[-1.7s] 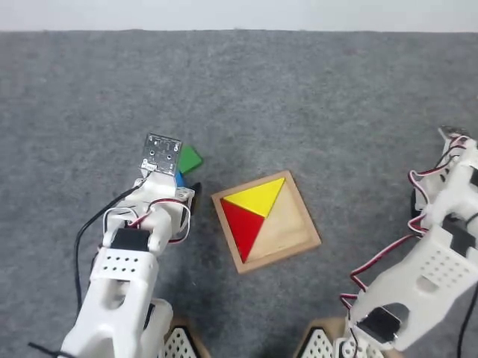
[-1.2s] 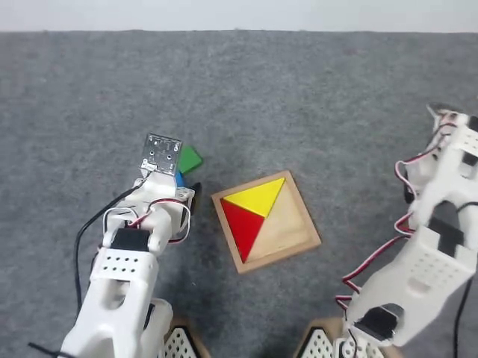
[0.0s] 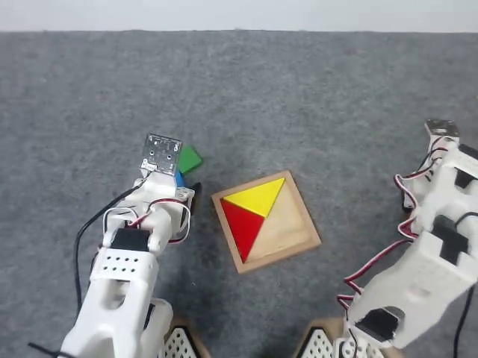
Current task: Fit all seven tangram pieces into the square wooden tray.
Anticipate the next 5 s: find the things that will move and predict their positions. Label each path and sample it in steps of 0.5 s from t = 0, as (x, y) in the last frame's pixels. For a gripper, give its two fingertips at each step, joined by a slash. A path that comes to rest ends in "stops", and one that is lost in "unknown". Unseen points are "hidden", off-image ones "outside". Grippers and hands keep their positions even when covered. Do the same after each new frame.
orange parallelogram: hidden (388, 204) (320, 196) (294, 202) (284, 208) (288, 203) (289, 202) (289, 201) (289, 201) (288, 202) (285, 204)
left gripper: (168, 209)/(193, 208) (168, 209)/(193, 208) (168, 209)/(193, 208) (168, 209)/(193, 208) (168, 209)/(193, 208) (168, 209)/(193, 208) (168, 209)/(194, 208) (169, 199)/(195, 201) (169, 182)/(194, 191) (154, 163)/(181, 168) (150, 168)/(178, 172)
right gripper: (406, 208)/(427, 210) (381, 200)/(402, 200) (309, 197)/(330, 189) (282, 203)/(303, 194) (272, 211)/(292, 200) (274, 208)/(297, 198) (281, 199)/(302, 190) (301, 207)/(320, 200) (327, 230)/(345, 225) (322, 236)/(340, 232) (314, 237)/(332, 233)

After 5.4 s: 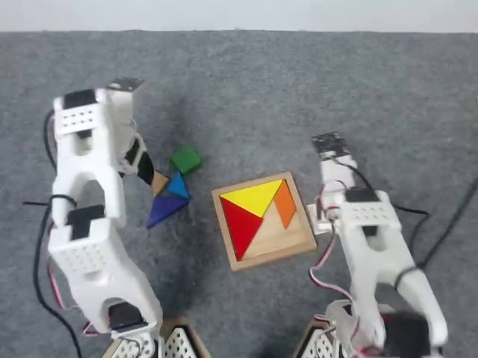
small tan triangle: (158, 181) hidden hidden (152, 177) hidden (276, 216) (273, 217) (273, 219) (275, 222) hidden hidden
left gripper: (127, 179)/(150, 185) (149, 183)/(174, 195) (150, 185)/(171, 196) (145, 175)/(158, 183) (246, 190)/(259, 198) (273, 209)/(286, 218) (269, 206)/(283, 214) (260, 200)/(274, 208) (258, 209)/(268, 216) (264, 218)/(273, 225) (262, 207)/(273, 214)
right gripper: (317, 232)/(335, 229) (323, 236)/(341, 233) (323, 236)/(341, 233) (326, 235)/(344, 233) (359, 231)/(377, 231) (375, 233)/(393, 237) stops

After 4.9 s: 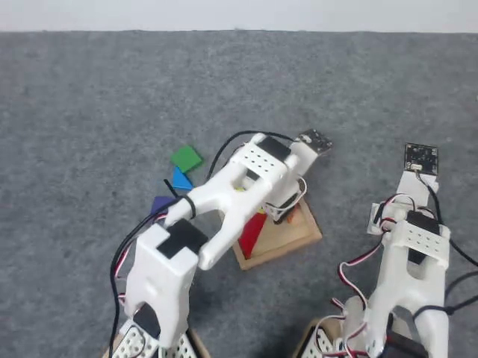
green square: (187, 159) hidden (187, 159) (185, 159) (184, 159) (188, 155) (233, 183) (267, 212) (277, 225) stops
left gripper: (269, 217)/(278, 224) (235, 168)/(252, 177) (174, 158)/(198, 166) (173, 155)/(195, 169) (174, 156)/(194, 172) (179, 152)/(199, 169) (225, 180)/(244, 197) (260, 208)/(279, 226) (270, 221)/(291, 239) (254, 207)/(278, 222) (231, 186)/(258, 197)
right gripper: (374, 233)/(392, 236) (373, 233)/(391, 236) (369, 234)/(387, 236) (369, 234)/(387, 236) (369, 234)/(387, 236) (369, 234)/(387, 236) (369, 234)/(387, 236) (369, 234)/(387, 236) (369, 234)/(387, 236) (356, 238)/(374, 238) (339, 242)/(357, 241)

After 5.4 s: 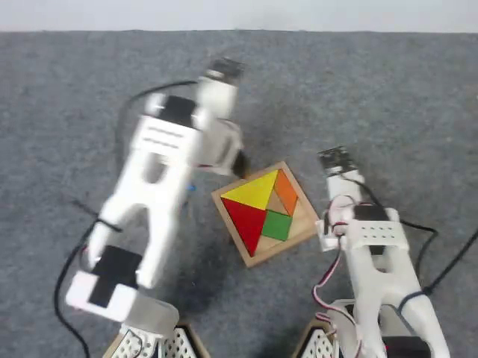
small light blue triangle: (181, 181) (181, 181) (181, 181) (181, 181) (184, 184) (186, 186) (204, 186) (222, 187) (252, 237) (261, 245) (264, 244)
left gripper: (212, 170)/(243, 177) (174, 180)/(202, 188) (149, 188)/(177, 195) (170, 183)/(203, 189) (173, 190)/(202, 194) (176, 192)/(201, 196) (195, 186)/(217, 194) (214, 181)/(232, 192) (247, 230)/(258, 248) (256, 239)/(267, 260) (256, 233)/(267, 254)
right gripper: (326, 245)/(344, 242) (325, 247)/(343, 244) (324, 249)/(342, 245) (329, 248)/(347, 245) (329, 248)/(347, 245) (329, 248)/(347, 245) (333, 247)/(351, 244) (338, 245)/(356, 243) (357, 245)/(375, 245) stops

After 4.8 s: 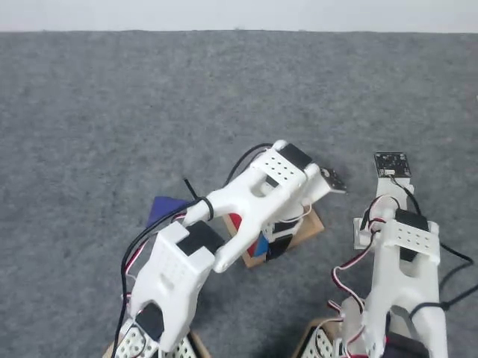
large red triangle: (246, 221) (246, 221) (246, 221) (246, 221) (238, 220) (235, 219) stops
green square: hidden (277, 225) (277, 225) (277, 225) (269, 229) (265, 230) stops
small light blue triangle: (263, 244) (265, 243) (265, 243) (265, 243) (254, 244) (249, 245) stops
dark blue triangle: (164, 209) (164, 209) (164, 209) (164, 209) (164, 209) (164, 209) (160, 207) (154, 205) (149, 205) (145, 206) (143, 212)
left gripper: (258, 239)/(269, 260) (254, 225)/(264, 245) (217, 177)/(234, 189) (111, 185)/(136, 191) (86, 193)/(113, 197) (119, 198)/(144, 209) (143, 198)/(167, 213) (141, 195)/(164, 209) (133, 191)/(156, 206) (129, 192)/(151, 207) (134, 204)/(155, 219)
right gripper: (361, 245)/(379, 245) (358, 245)/(376, 245) (358, 229)/(376, 229) (327, 219)/(344, 215) (313, 237)/(330, 231) (326, 247)/(343, 243) (336, 248)/(354, 244) stops

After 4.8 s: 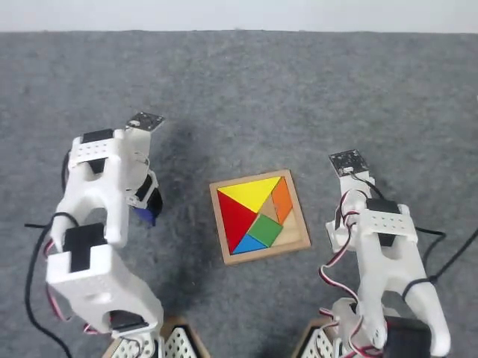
dark blue triangle: (146, 207) (139, 220) (138, 227) (131, 233) (131, 233) (134, 229) (139, 220) (155, 201) (163, 190) (161, 189) (159, 189)
left gripper: (134, 204)/(155, 218) (135, 206)/(157, 220) (133, 208)/(153, 221) (114, 187)/(133, 197) (95, 227)/(119, 239) (123, 238)/(153, 258) (124, 230)/(142, 246) (138, 209)/(150, 222) (150, 192)/(162, 203) (147, 183)/(161, 193) (140, 175)/(156, 183)

